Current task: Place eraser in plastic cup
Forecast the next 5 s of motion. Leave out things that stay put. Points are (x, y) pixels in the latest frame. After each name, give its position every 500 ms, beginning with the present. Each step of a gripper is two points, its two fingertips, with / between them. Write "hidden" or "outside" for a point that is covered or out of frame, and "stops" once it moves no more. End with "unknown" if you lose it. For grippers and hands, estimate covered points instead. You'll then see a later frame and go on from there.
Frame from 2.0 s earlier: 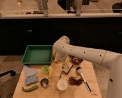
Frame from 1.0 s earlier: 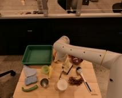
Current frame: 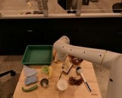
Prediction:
robot's right gripper: (67, 66)/(55, 61) (67, 66)/(55, 61) (68, 67)/(56, 62) (70, 69)/(58, 63) (70, 70)/(59, 64) (71, 71)/(60, 65) (71, 71)/(60, 66) (71, 72)/(60, 67) (71, 72)/(60, 67) (72, 72)/(61, 67) (69, 71)/(63, 68)

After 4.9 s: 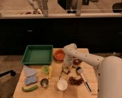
rectangular whiteboard eraser: (67, 68) (67, 68) (66, 67) (64, 67) (62, 66) (58, 66) (54, 67) (51, 68) (48, 68) (47, 68) (46, 69)
robot's right gripper: (70, 71)/(63, 68) (67, 70)/(65, 70) (66, 69)/(65, 68) (65, 67)/(64, 67) (62, 67)/(61, 67) (58, 67)/(57, 67) (53, 69)/(52, 69) (50, 69)/(50, 69) (47, 69)/(46, 70) (45, 70)/(44, 70) (45, 71)/(44, 71)

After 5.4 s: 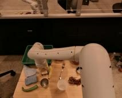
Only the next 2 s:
robot's right gripper: (45, 71)/(44, 71) (45, 70)/(44, 71) (47, 70)/(42, 71) (50, 69)/(38, 72) (51, 69)/(38, 72)

